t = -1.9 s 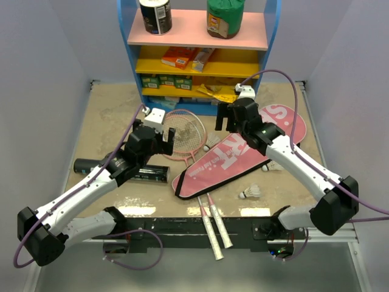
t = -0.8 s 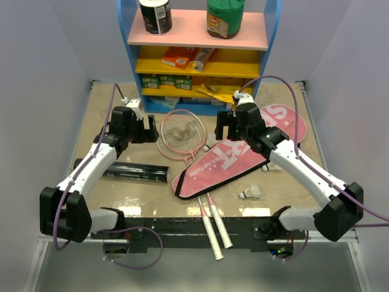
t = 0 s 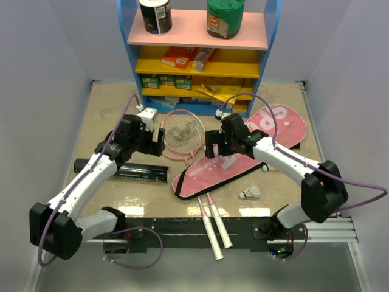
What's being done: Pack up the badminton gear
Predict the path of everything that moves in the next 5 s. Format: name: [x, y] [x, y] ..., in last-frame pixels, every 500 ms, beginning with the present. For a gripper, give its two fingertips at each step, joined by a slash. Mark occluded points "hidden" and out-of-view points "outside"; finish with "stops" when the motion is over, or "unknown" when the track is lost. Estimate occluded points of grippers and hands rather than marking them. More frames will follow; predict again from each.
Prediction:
black shuttlecock tube: [122, 170] [122, 170] [122, 170] [122, 170] [122, 170] [122, 172] [122, 175] [126, 180] [126, 181] [129, 181] [130, 175]
robot's left gripper: [145, 142]/[164, 148] [137, 139]/[156, 153] [141, 152]/[150, 172] [142, 164]/[147, 185] [145, 163]/[148, 184] [150, 166]/[152, 183] [150, 165]/[155, 181] [149, 163]/[157, 177] [150, 165]/[157, 182] [155, 163]/[159, 181] [154, 164]/[158, 179]
robot's right gripper: [206, 155]/[225, 151] [200, 164]/[217, 158] [199, 172]/[215, 164] [196, 174]/[212, 166] [195, 175]/[210, 167] [197, 177]/[212, 169] [199, 178]/[214, 170] [200, 180]/[215, 172] stops

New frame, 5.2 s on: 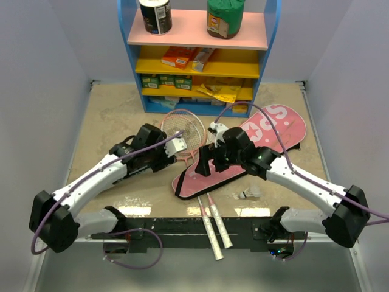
black shuttlecock tube: [131, 172] [140, 173] [147, 175] [150, 175] stops
robot's left gripper: [159, 150]/[165, 165] [169, 154]/[174, 171] [178, 155]/[183, 171] [180, 154]/[185, 170] [179, 156]/[184, 173] [180, 155]/[184, 172] [178, 154]/[183, 172] [177, 154]/[182, 171] [173, 150]/[181, 165] [172, 149]/[181, 163] [171, 148]/[181, 161]
robot's right gripper: [196, 171]/[212, 163] [195, 149]/[204, 144] [185, 157]/[191, 152] [183, 159]/[186, 155] [183, 159]/[184, 158] [186, 158]/[186, 158] [197, 149]/[197, 149] [216, 136]/[216, 136] [267, 136]/[267, 136] [269, 135]/[269, 135] [268, 127]/[277, 132]

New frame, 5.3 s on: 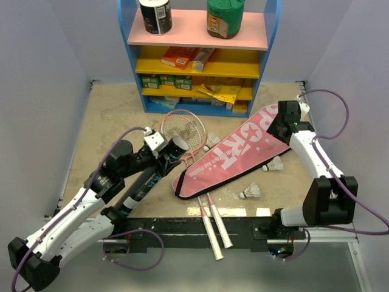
black shuttlecock tube: [151, 177] [151, 177] [151, 177] [151, 177] [152, 177] [153, 178] [156, 185] [157, 185] [158, 182] [159, 184] [158, 186]
white shuttlecock: [274, 165] [274, 165] [273, 165] [267, 167] [262, 158] [256, 149] [227, 143] [209, 151] [199, 159] hidden hidden
robot's left gripper: [171, 148]/[180, 161] [170, 148]/[180, 162] [170, 148]/[180, 162] [171, 148]/[180, 162] [171, 148]/[180, 162] [175, 150]/[184, 164] [185, 163]/[190, 178] [187, 165]/[192, 180] [188, 161]/[193, 176] [188, 162]/[192, 178] [185, 167]/[189, 183]
robot's right gripper: [273, 132]/[283, 138] [275, 150]/[287, 157] [268, 151]/[281, 159] [266, 158]/[272, 161] [267, 158]/[267, 158] [261, 140]/[261, 140] [227, 133]/[227, 133] [209, 139]/[209, 139] [196, 156]/[196, 156] [187, 164]/[187, 164] [181, 170]/[184, 169]

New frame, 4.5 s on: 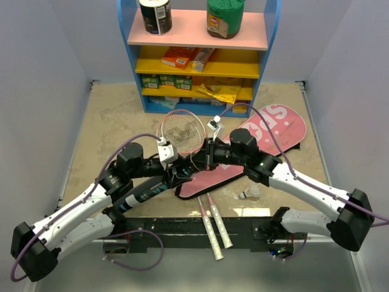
white shuttlecock: [211, 142] [211, 142] [211, 142] [211, 142] [211, 142] [212, 143] [213, 143] [219, 131] [218, 147] [209, 156] [204, 155]
robot's right gripper: [186, 165]/[186, 165] [182, 170]/[185, 168] [204, 144]/[212, 143] [223, 130]/[233, 131] [213, 134]/[226, 133] [207, 138]/[217, 136] [212, 140]/[212, 140] [219, 127]/[219, 127] [220, 145]/[220, 145] [207, 156]/[207, 156] [202, 152]/[202, 152]

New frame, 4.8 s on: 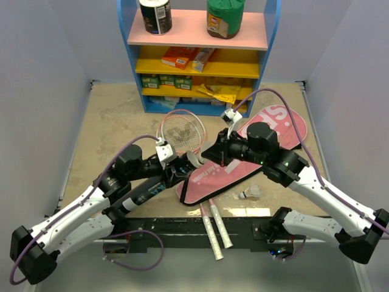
white shuttlecock: [250, 192] [250, 192] [250, 192] [250, 192] [250, 192] [250, 192] [250, 192] [250, 192] [250, 192] [250, 192] [249, 179]
robot's left gripper: [183, 161]/[189, 177] [184, 160]/[189, 177] [184, 162]/[189, 179] [181, 169]/[185, 186] [182, 170]/[185, 187] [184, 163]/[188, 181] stops
robot's right gripper: [202, 154]/[202, 154] [199, 155]/[199, 155] [185, 165]/[185, 165] [175, 176]/[176, 176] [181, 177]/[185, 172] [195, 169]/[204, 163] [223, 163]/[238, 163] [248, 171]/[261, 176] [245, 177]/[258, 183] [247, 188]/[248, 189] [246, 173]/[246, 173]

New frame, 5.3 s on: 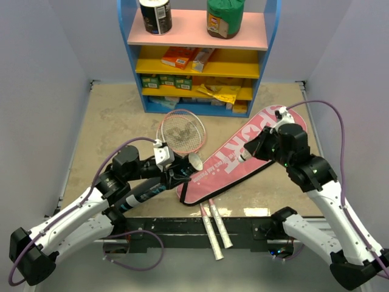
white shuttlecock: [246, 155] [225, 144] [200, 155] [195, 159] [191, 164] [190, 163] [191, 160] [190, 160] hidden hidden hidden
robot's left gripper: [187, 162]/[191, 179] [189, 162]/[192, 179] [189, 160]/[193, 177] [187, 159]/[191, 176] [185, 165]/[189, 182] [186, 162]/[189, 181] [185, 159]/[189, 177] [185, 159]/[189, 177] [184, 165]/[187, 184] [183, 170]/[186, 187] [187, 162]/[190, 180]
robot's right gripper: [246, 145]/[246, 145] [219, 133]/[219, 133] [193, 146]/[193, 146] [190, 157]/[190, 157] [181, 169]/[187, 166] [190, 169]/[198, 164] [197, 169]/[199, 168] [191, 162]/[191, 162] [176, 173]/[176, 173] [177, 178]/[180, 176] [208, 155]/[218, 151]

